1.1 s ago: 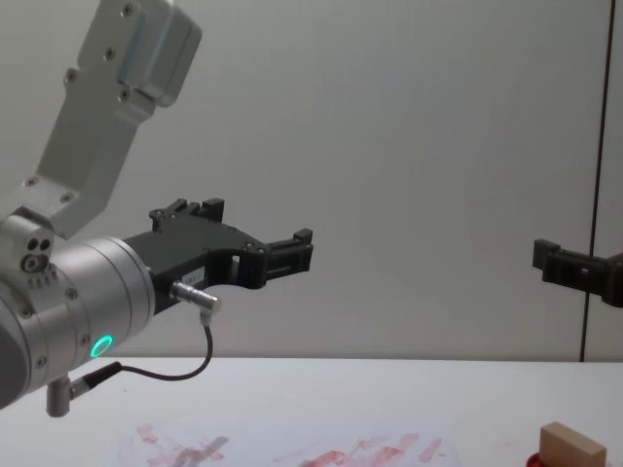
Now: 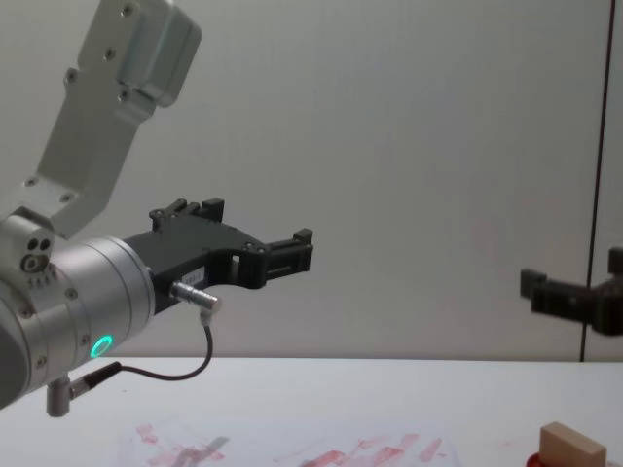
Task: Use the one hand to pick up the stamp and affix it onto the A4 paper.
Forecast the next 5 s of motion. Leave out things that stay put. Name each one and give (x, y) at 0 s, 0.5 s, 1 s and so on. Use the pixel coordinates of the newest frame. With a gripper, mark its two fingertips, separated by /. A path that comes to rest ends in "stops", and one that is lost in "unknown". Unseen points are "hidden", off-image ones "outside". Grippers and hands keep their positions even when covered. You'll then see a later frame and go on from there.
wooden block stamp: (572, 451) (572, 451) (572, 451) (572, 451) (572, 451) (573, 449) (542, 415) (480, 415) (462, 450) (458, 465) hidden
right gripper: (529, 283)/(615, 261) (533, 353)/(613, 322) (553, 412)/(621, 378) (551, 449)/(621, 420) (551, 455)/(598, 435) (565, 448)/(589, 437) (535, 414)/(561, 402) (474, 413)/(498, 400) (455, 450)/(480, 439) (453, 465)/(477, 465) outside

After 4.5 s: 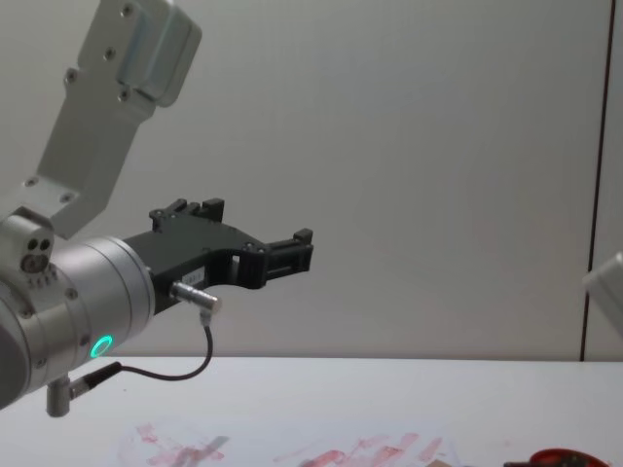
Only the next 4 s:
wooden block stamp: (458, 465) hidden hidden (458, 430) (504, 363) (553, 383) (577, 424) (581, 446) (578, 450)
right gripper: (453, 465)/(477, 465) outside outside (450, 430)/(475, 415) (497, 359)/(522, 347) (546, 379)/(570, 368) (570, 424)/(595, 412) (569, 449)/(597, 434) (558, 455)/(592, 437)

